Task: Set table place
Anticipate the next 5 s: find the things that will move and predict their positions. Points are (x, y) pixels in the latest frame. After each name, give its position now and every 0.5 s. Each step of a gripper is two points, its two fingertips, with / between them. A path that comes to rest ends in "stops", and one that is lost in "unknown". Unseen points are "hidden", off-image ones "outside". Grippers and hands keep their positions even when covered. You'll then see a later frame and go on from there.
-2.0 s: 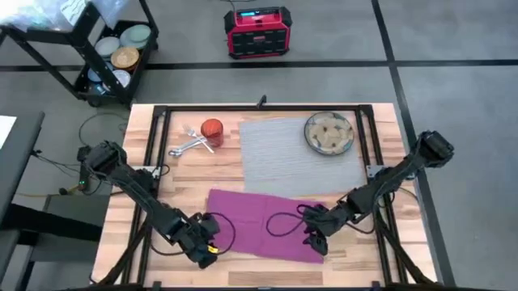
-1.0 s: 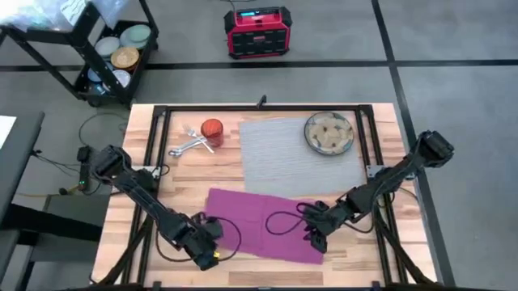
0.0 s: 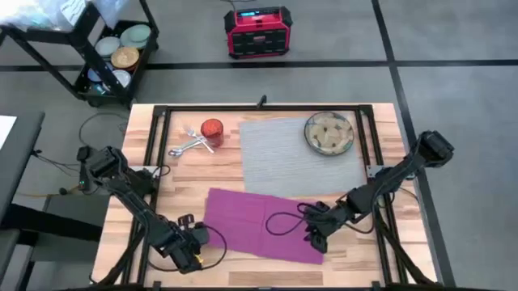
purple cloth napkin: (264, 226) (264, 226) (263, 224) (255, 219) (255, 218) (255, 218) (255, 218) (255, 218) (257, 216) (267, 213) (268, 211)
left gripper: (207, 240)/(203, 245) (207, 238)/(203, 243) (207, 232)/(203, 237) (205, 210)/(201, 216) (211, 203)/(207, 210) (220, 202)/(216, 210) (226, 191)/(223, 200) (227, 184)/(224, 193) (229, 178)/(226, 187) (228, 169)/(227, 177) (228, 151)/(228, 161)
right gripper: (305, 230)/(304, 240) (305, 227)/(305, 236) (304, 223)/(305, 231) (299, 217)/(300, 224) (295, 205)/(293, 214) (306, 213)/(304, 222) (310, 220)/(309, 226) (311, 223)/(311, 228) (316, 219)/(317, 223) (323, 208)/(325, 211) (323, 207)/(325, 210)

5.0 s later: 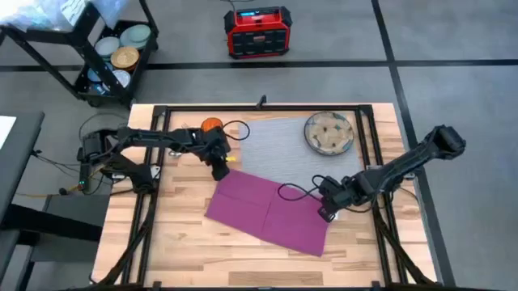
purple cloth napkin: (268, 211) (268, 211) (268, 210) (268, 211) (268, 212) (267, 212) (275, 188) (271, 174) (268, 170) (264, 166) (264, 180)
left gripper: (228, 151)/(228, 161) (231, 164)/(230, 172) (234, 165)/(232, 171) (233, 168)/(233, 172) (232, 171)/(231, 174) (232, 171)/(231, 174) (236, 155)/(236, 158) (224, 140)/(224, 143) (217, 139)/(217, 142) (211, 138)/(211, 142) (209, 154)/(208, 158)
right gripper: (323, 207)/(325, 210) (322, 205)/(324, 208) (324, 208)/(325, 211) (325, 209)/(326, 212) (324, 208)/(325, 211) (322, 206)/(324, 209) (330, 189)/(332, 192) (332, 175)/(333, 178) (332, 170)/(332, 173) (331, 164)/(332, 168) (328, 175)/(329, 179)

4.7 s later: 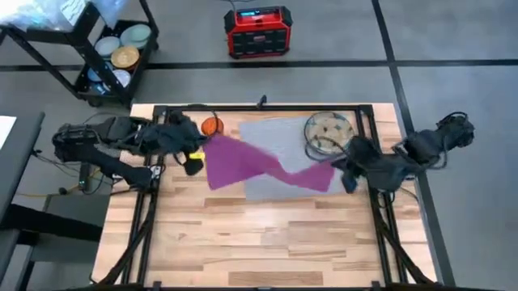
purple cloth napkin: (263, 165) (265, 191) (267, 217) stops
left gripper: (208, 138)/(208, 141) (209, 165)/(208, 169) (210, 192)/(209, 196) (211, 209)/(209, 214) (213, 225)/(209, 233) (214, 238)/(209, 247) (214, 237)/(209, 246) stops
right gripper: (331, 162)/(332, 166) (326, 183)/(327, 188) (321, 205)/(323, 209) (317, 210)/(319, 217) (314, 216)/(315, 224) (312, 221)/(312, 230) stops

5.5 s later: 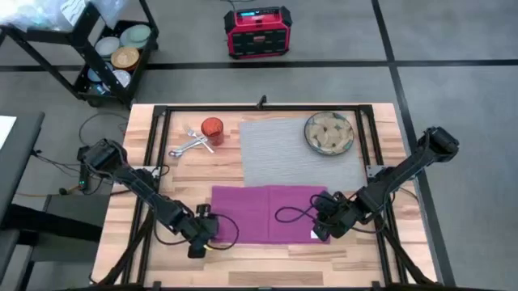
left gripper: (215, 236)/(212, 239) (215, 209)/(214, 212) (215, 181)/(215, 184) (220, 171)/(220, 174) (224, 160)/(224, 163) stops
right gripper: (312, 221)/(312, 230) (308, 215)/(306, 224) (303, 209)/(299, 218) (300, 217)/(300, 228) (297, 225)/(301, 237) (288, 230)/(294, 240) (274, 228)/(279, 240) (266, 219)/(270, 232) (267, 212)/(268, 226) (269, 210)/(266, 223) (261, 208)/(261, 221)

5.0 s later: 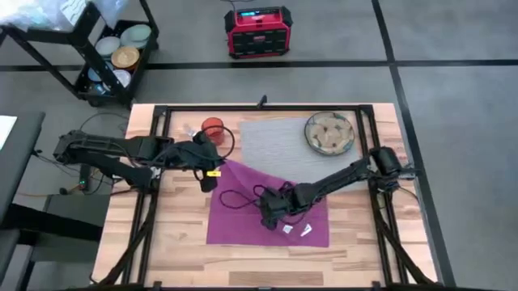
right gripper: (261, 208)/(261, 221) (284, 186)/(283, 198) (280, 192)/(277, 205) (264, 206)/(261, 219) (261, 211)/(261, 223) (260, 215)/(260, 226) (258, 220)/(260, 226) (266, 216)/(267, 220) (278, 206)/(279, 209) (300, 181)/(300, 184) (308, 169)/(309, 172)

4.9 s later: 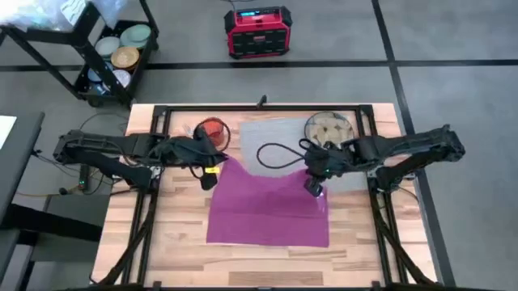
purple cloth napkin: (266, 207) (269, 190) (274, 170) (284, 158) (301, 153) (314, 153) (303, 167) (284, 187) (282, 199) (279, 212) (278, 219)
left gripper: (227, 155)/(227, 158) (220, 139)/(220, 142) (222, 124)/(222, 128) (244, 108)/(244, 111) (268, 81)/(268, 84) (281, 72)/(281, 75) (269, 97)/(269, 100) (249, 136)/(248, 139) (245, 160)/(244, 164) (241, 185)/(239, 188) (238, 200)/(236, 203)
right gripper: (307, 171)/(308, 174) (312, 159)/(312, 162) (315, 144)/(315, 147) (328, 150)/(328, 153) (337, 164)/(338, 167) (340, 170)/(341, 173) (316, 187)/(317, 191) (284, 212)/(285, 215) (285, 229)/(286, 232) (285, 245)/(287, 249) (286, 255)/(287, 259)

